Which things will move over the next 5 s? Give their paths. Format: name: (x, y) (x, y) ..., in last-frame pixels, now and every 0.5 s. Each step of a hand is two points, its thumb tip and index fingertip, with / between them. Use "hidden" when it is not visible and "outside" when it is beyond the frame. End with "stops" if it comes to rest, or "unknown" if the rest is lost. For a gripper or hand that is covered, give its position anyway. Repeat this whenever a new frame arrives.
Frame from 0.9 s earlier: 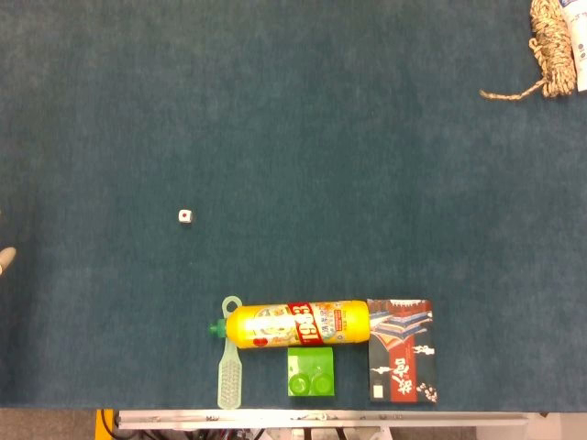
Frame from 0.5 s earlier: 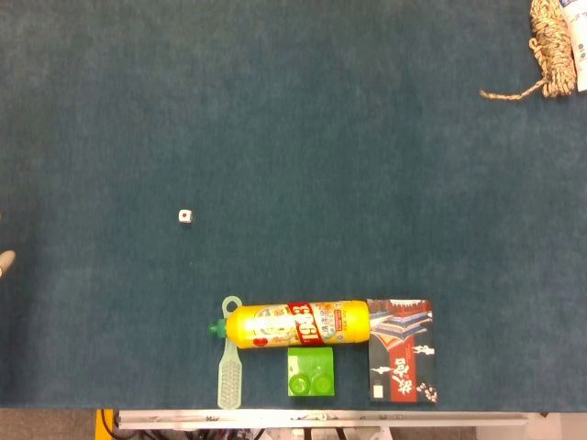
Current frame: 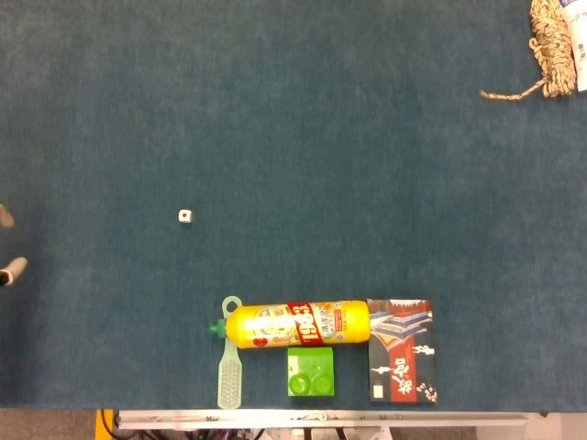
five-fingered robot hand: (23, 262)/(9, 223) (58, 250)/(67, 243) (98, 242)/(122, 230) (138, 236)/(162, 226) (154, 240)/(178, 229) (163, 237)/(187, 228) (164, 236)/(187, 227) (161, 236)/(184, 227) (160, 234)/(183, 224) (163, 227)/(186, 218) (165, 228)/(187, 218)

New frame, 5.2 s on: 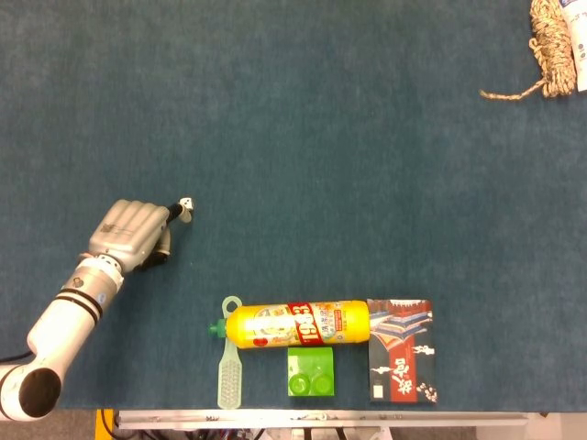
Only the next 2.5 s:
small white die: (186, 204) (186, 202) (186, 195) stops
five-fingered robot hand: (165, 229)/(187, 219) (163, 221)/(185, 211) (162, 214)/(183, 202) (158, 209)/(180, 191) (114, 213)/(126, 160) (47, 232)/(42, 173)

